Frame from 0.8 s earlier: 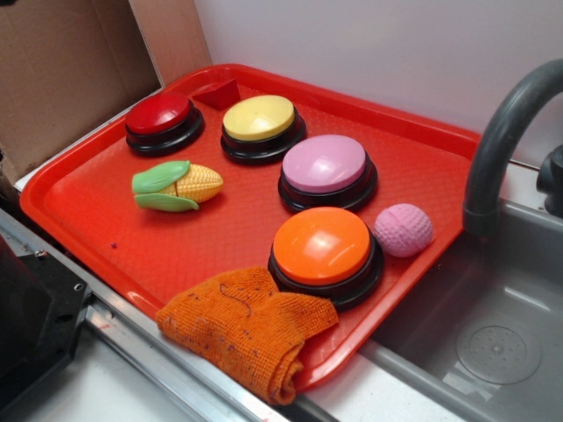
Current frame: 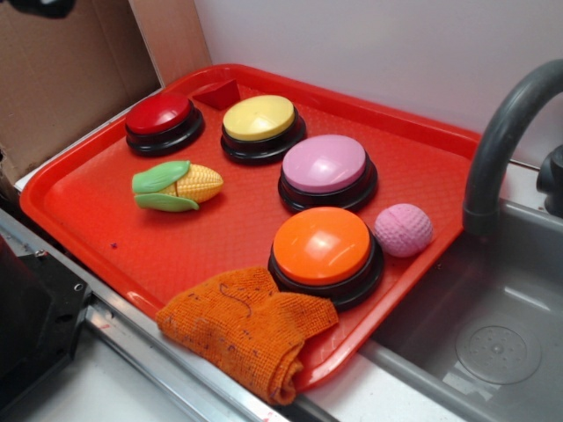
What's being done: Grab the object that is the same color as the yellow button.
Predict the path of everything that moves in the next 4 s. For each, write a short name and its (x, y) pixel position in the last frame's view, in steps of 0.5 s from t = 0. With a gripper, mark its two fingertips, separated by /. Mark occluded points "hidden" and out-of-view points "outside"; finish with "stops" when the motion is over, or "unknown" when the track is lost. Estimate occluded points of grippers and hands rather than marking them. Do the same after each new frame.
toy corn with green husk: (177, 186) (177, 186) (177, 186) (177, 186) (174, 189) (166, 197) (159, 203) (143, 131) (130, 56)
robot's right gripper: (20, 1)/(72, 14) (135, 38)/(191, 56) (180, 99)/(218, 128) (170, 139)/(197, 174) (182, 175)/(207, 211) (181, 193)/(206, 229) (178, 212)/(202, 240) (175, 140)/(205, 164) (100, 4)/(152, 17)

